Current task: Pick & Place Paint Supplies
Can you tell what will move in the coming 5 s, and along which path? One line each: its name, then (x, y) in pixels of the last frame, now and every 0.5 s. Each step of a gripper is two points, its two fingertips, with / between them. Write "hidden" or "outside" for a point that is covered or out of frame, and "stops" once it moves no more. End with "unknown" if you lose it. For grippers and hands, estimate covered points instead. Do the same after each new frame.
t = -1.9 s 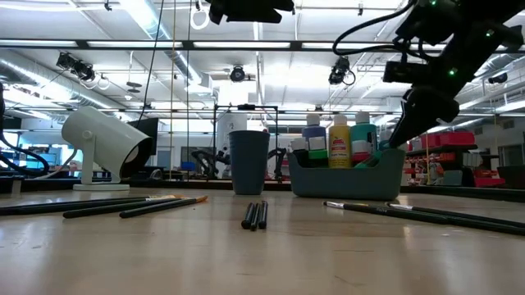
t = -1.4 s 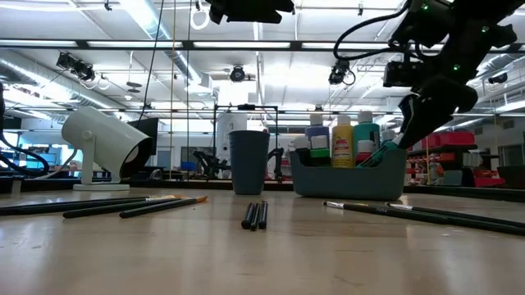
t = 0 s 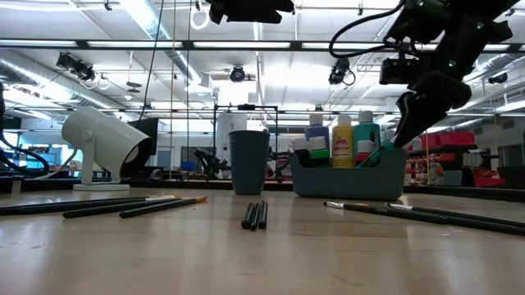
small teal paint bottle: (377, 157) (380, 153) (383, 148) (386, 143) (382, 145) (379, 147) (379, 147) (383, 146) (374, 154) (369, 159) (366, 162)
robot's right gripper: (397, 146)/(395, 146) (397, 116)/(394, 116) (399, 132)/(388, 131) (396, 137)/(382, 136) (385, 135)/(372, 133) (383, 142)/(369, 140) (391, 137)/(377, 135) (393, 132)/(380, 130) (384, 142)/(371, 139) (377, 150)/(362, 147) (376, 143)/(358, 136)

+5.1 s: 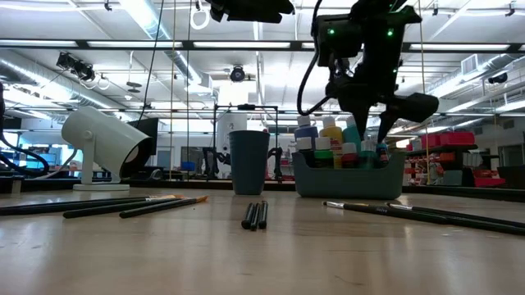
black paintbrush with gold ferrule: (98, 202) (98, 202) (98, 202) (98, 202) (98, 202) (98, 202) (98, 202) (97, 203) (116, 183) (178, 119) (214, 115)
robot's left gripper: (280, 19)/(291, 10) (276, 18)/(288, 9) (244, 17)/(252, 5) (228, 71)/(234, 51) (214, 148)/(227, 137) (175, 180)/(191, 175) (172, 196)/(189, 194) (175, 201)/(181, 201) (186, 187)/(187, 187) (225, 80)/(225, 80) outside
robot's right gripper: (380, 141)/(363, 134) (375, 96)/(370, 95) (353, 49)/(344, 59) (331, 53)/(333, 57) (332, 52)/(332, 57) (332, 54)/(332, 59) (332, 55)/(332, 59) stops

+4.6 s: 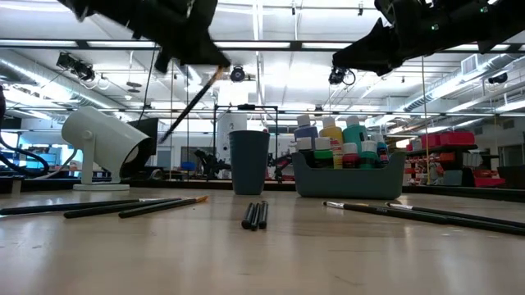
black paintbrush with gold ferrule: (192, 104) (217, 117) (243, 130) (250, 150) stops
black paintbrush with silver ferrule: (84, 206) (84, 206) (84, 206) (84, 206) (84, 206) (84, 206) (84, 206) (84, 206) (83, 206) (81, 206) (100, 195)
black paintbrush with orange tip: (163, 206) (163, 206) (163, 206) (163, 206) (163, 206) (163, 206) (163, 206) (163, 206) (166, 207) (173, 207) (178, 207)
flat paintbrush with gold ferrule: (130, 206) (130, 206) (130, 206) (130, 206) (130, 206) (130, 206) (130, 206) (130, 206) (134, 207) (147, 208) (156, 208)
robot's left gripper: (230, 61)/(230, 61) (246, 9)/(246, 9) (258, 72)/(259, 72) (263, 116)/(264, 116) (263, 108)/(267, 108) (254, 57)/(265, 55) (216, 94)/(218, 81) (184, 175)/(191, 168) (167, 200)/(175, 199) (169, 201)/(172, 202) (189, 176)/(189, 176)

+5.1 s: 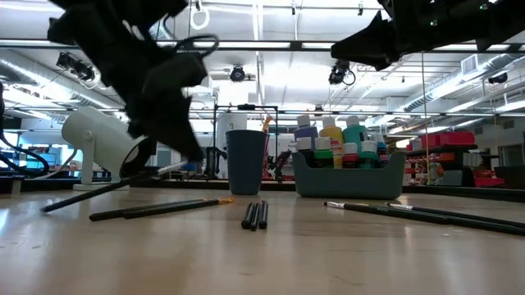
black paintbrush with silver ferrule: (116, 186) (159, 167) (203, 147) (246, 128) (249, 150) stops
black paintbrush with orange tip: (178, 207) (178, 207) (178, 207) (178, 207) (178, 207) (178, 207) (178, 207) (178, 207) (178, 207) (158, 207) (151, 202)
robot's left gripper: (202, 158)/(202, 158) (247, 91)/(247, 91) (267, 42)/(267, 42) (267, 84)/(267, 84) (268, 111)/(269, 112) (272, 72)/(273, 73) (249, 61)/(250, 61) (219, 135)/(221, 134) (219, 189)/(227, 184) (212, 206)/(217, 206) (210, 209)/(210, 209)
robot's right gripper: (331, 50)/(331, 54) (331, 50)/(331, 54) (332, 49)/(331, 54) (331, 47)/(331, 52) (331, 48)/(331, 53) (333, 53)/(332, 60) (330, 55)/(325, 65) (312, 78)/(302, 90) (311, 109)/(301, 116) stops

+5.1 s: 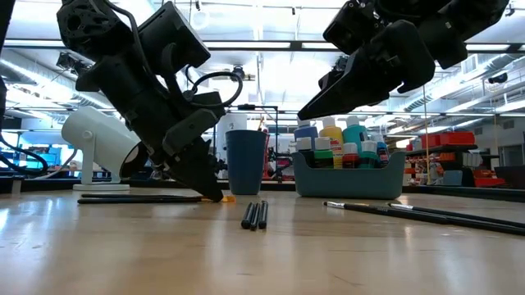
black paintbrush with orange tip: (150, 201) (171, 170) (191, 140) (219, 85) (241, 69) (246, 125) (250, 152) stops
flat paintbrush with gold ferrule: (157, 197) (178, 197) (199, 197) (209, 197) stops
robot's left gripper: (212, 207)/(213, 207) (230, 176)/(230, 176) (254, 102)/(254, 102) (261, 24)/(261, 24) (260, 22)/(260, 22) (268, 80)/(269, 80) (262, 111)/(265, 110) (270, 80)/(274, 79) (275, 70)/(279, 68) stops
robot's right gripper: (311, 110)/(300, 115) (311, 110)/(300, 115) (295, 94)/(292, 105) (287, 116)/(284, 126) (286, 114)/(283, 124) (286, 114)/(282, 122) (287, 114)/(283, 122) (383, 123)/(371, 139) (408, 175)/(402, 184) (394, 189)/(393, 195) (394, 206)/(393, 208)

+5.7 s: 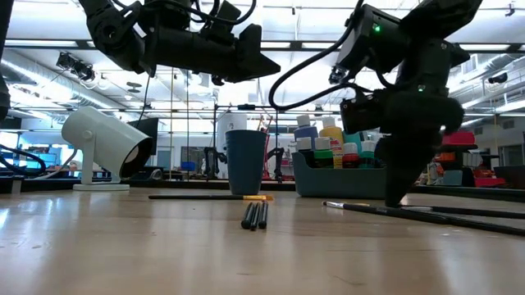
black paintbrush with silver ferrule: (470, 211) (482, 212) (489, 212) (489, 211) (461, 177) (373, 124) (256, 70) (255, 129) (253, 152) stops
robot's left gripper: (276, 70)/(280, 68) (276, 72)/(280, 71) (278, 73)/(281, 71) (278, 73)/(282, 71) (278, 73)/(282, 71) (256, 27)/(260, 24) outside (235, 4)/(240, 2) (236, 10)/(240, 8) (236, 35)/(240, 33) (241, 66)/(244, 62)
robot's right gripper: (394, 205)/(393, 205) (433, 178)/(426, 182) (428, 207)/(421, 210) (429, 217)/(428, 217) (390, 166)/(390, 166) (280, 69)/(280, 69) (255, 30)/(255, 30) (252, 87)/(252, 87) (247, 106)/(251, 105) (244, 70)/(251, 70) (288, 65)/(292, 64)

